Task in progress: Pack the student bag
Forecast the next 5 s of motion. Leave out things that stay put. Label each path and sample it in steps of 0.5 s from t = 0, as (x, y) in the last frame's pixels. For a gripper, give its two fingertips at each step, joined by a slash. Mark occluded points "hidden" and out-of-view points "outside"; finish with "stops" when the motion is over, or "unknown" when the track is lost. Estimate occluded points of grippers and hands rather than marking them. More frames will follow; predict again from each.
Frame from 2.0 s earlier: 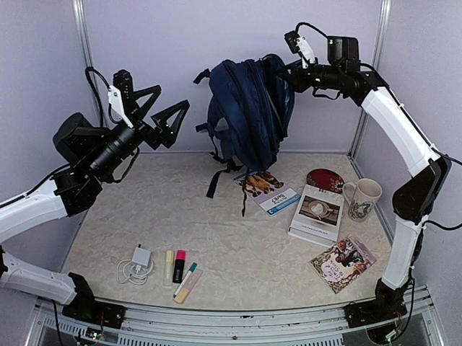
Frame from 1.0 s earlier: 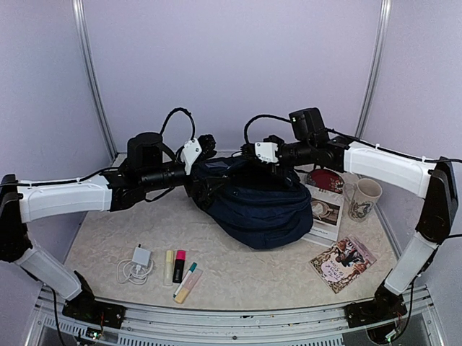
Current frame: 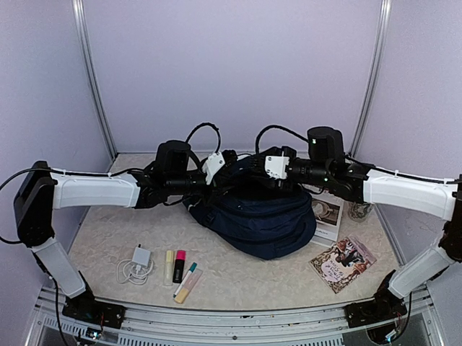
white charger with cable: (138, 264) (138, 264) (138, 264) (138, 264) (137, 266) (153, 253) (186, 226) (230, 265) stops
robot's left gripper: (238, 183)/(238, 184) (236, 184)/(237, 187) (177, 196)/(206, 197) (124, 244)/(154, 240) (128, 262)/(151, 259) (138, 249)/(153, 247) (194, 206)/(209, 212) (250, 260)/(255, 274) (255, 236)/(262, 268) (234, 158)/(255, 175) (245, 175)/(246, 176)
robot's right gripper: (252, 177)/(254, 158) (269, 175)/(269, 174) (269, 171)/(269, 170) (268, 171)/(269, 171) (268, 171)/(269, 171) (269, 171)/(269, 170) (272, 169)/(272, 168) (271, 168)/(271, 167) (271, 168)/(271, 167) (269, 169)/(270, 168) (266, 172)/(272, 156)

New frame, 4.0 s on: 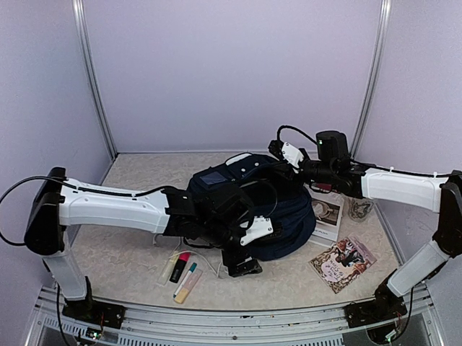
navy backpack: (252, 206) (250, 205) (249, 205) (247, 204) (244, 202) stops
white charger with cable: (230, 264) (230, 264) (230, 264) (230, 264) (230, 264) (229, 264) (227, 251) (231, 223) (275, 156) (280, 116) (277, 130)
robot's left gripper: (253, 241)/(260, 272) (236, 160)/(256, 177) (246, 174)/(247, 175) (238, 171)/(239, 172) stops
robot's right gripper: (271, 168)/(272, 167) (269, 169)/(270, 168) (266, 172)/(271, 159) (251, 221)/(247, 180) (238, 280)/(225, 252) (246, 275)/(237, 254) (243, 271)/(237, 257) (240, 229)/(235, 208) (286, 151)/(288, 130) (309, 63)/(318, 48) (279, 127)/(288, 114)

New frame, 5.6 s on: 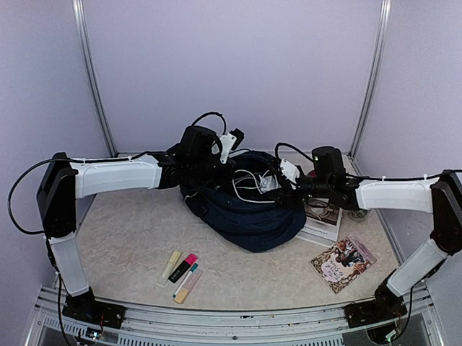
white charger with cable: (261, 185) (257, 174) (261, 180) stops
peach highlighter: (188, 286) (188, 286) (188, 286) (188, 286) (188, 286) (188, 286) (188, 286) (188, 286) (187, 285) (198, 285) (219, 285)
robot's right gripper: (264, 193)/(270, 180) (255, 180)/(270, 158) (269, 174)/(277, 158) (257, 197)/(261, 193) (252, 178)/(257, 176) (254, 178)/(265, 170) (219, 245)/(216, 220) (197, 283)/(189, 269) (192, 287)/(186, 277) (208, 284)/(203, 277) (250, 286)/(245, 274)

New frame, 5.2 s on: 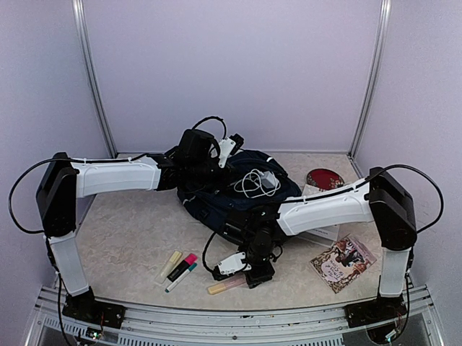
peach highlighter: (227, 285) (223, 281) (225, 278) (243, 219) (254, 188) (250, 191) (250, 193) (250, 195) stops
robot's left gripper: (238, 173)/(239, 173) (238, 173)/(239, 174) (237, 172)/(238, 173) (236, 172)/(237, 173) (236, 172)/(238, 172) (237, 172)/(238, 173) (238, 170)/(239, 171) (237, 173)/(238, 174) (227, 169)/(239, 176) (176, 219)/(201, 223) (168, 254)/(185, 257)
robot's right gripper: (251, 287)/(245, 271) (230, 283)/(227, 275) (231, 282)/(229, 276) (243, 235)/(243, 228) (261, 186)/(262, 180) (253, 195)/(257, 182) (256, 188)/(261, 164) (261, 171)/(272, 149) (265, 172)/(266, 172) stops

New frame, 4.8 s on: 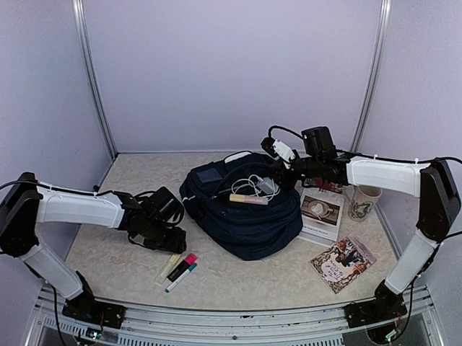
pale yellow highlighter: (169, 267) (169, 267) (165, 267) (216, 207) hidden (232, 191) stops
black highlighter with pink cap: (183, 267) (183, 270) (185, 270) (185, 270) (185, 270) (185, 270) (185, 270) (184, 270) (183, 269) (183, 262) (204, 225)
robot's left gripper: (167, 246)/(185, 248) (167, 260)/(181, 263) (167, 258)/(172, 259) (204, 196)/(209, 199) (257, 177)/(261, 181) (240, 169)/(261, 195) (203, 182)/(226, 197) (177, 260)/(190, 265) (178, 267)/(190, 272) (181, 266)/(188, 270) (201, 234)/(209, 240)

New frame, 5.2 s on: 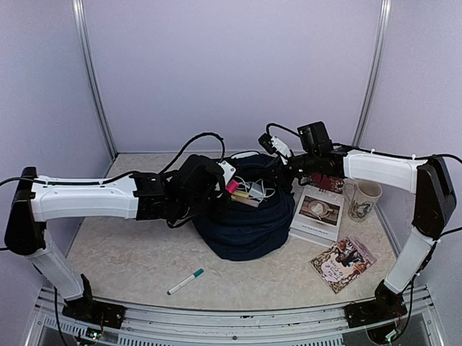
white charger with cable: (253, 190) (253, 190) (253, 191) (253, 192) (253, 192) (253, 192) (253, 192) (253, 192) (253, 192) (253, 196) (253, 199)
black highlighter with pink cap: (224, 196) (234, 199) (236, 202) (235, 204) (235, 204) (235, 204) (235, 204) (235, 204) (235, 204) (235, 208) (235, 210)
white pen with teal cap: (186, 282) (186, 282) (186, 282) (186, 282) (186, 282) (191, 275) (220, 248) (230, 195) (231, 197) (231, 201) (231, 203)
robot's left gripper: (221, 194)/(229, 200) (230, 181)/(246, 202) (220, 196)/(237, 215) (180, 278)/(193, 293) (183, 282)/(188, 288) (186, 278)/(187, 279) (229, 235)/(230, 238) (227, 181)/(235, 199) (233, 163)/(250, 194) (182, 163)/(205, 163) (191, 177)/(212, 176)
robot's right gripper: (261, 174)/(261, 173) (261, 174)/(261, 174) (260, 174)/(260, 174) (260, 176)/(260, 176) (260, 177)/(260, 176) (260, 177)/(260, 176) (260, 176)/(260, 176) (259, 176)/(260, 175) (259, 176)/(260, 176) (258, 187)/(262, 182) (272, 190)/(279, 182)

